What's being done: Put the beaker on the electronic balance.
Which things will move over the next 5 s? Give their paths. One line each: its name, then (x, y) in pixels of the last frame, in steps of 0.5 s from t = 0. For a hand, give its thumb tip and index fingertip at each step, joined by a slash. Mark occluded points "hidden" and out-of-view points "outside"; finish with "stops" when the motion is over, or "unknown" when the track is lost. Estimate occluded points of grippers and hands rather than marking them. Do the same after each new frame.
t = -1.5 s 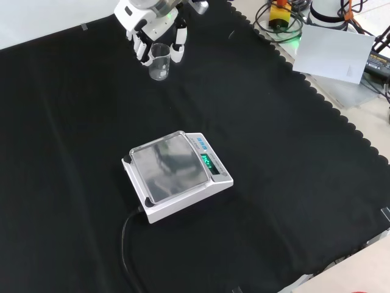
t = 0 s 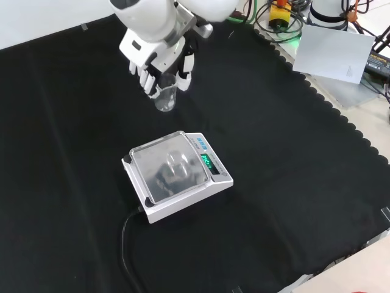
clear glass beaker: (165, 92) (167, 109) (168, 125) (171, 137) (172, 143) (172, 146) (173, 150) (173, 152) (171, 152) (167, 153) (166, 153)
white five-fingered robot hand: (180, 86)/(154, 96) (182, 102)/(156, 114) (182, 118)/(157, 132) (184, 130)/(159, 145) (184, 135)/(159, 150) (185, 139)/(160, 154) (186, 143)/(161, 159) (186, 146)/(161, 162) (184, 146)/(157, 164) (185, 146)/(148, 168) (190, 145)/(144, 169)

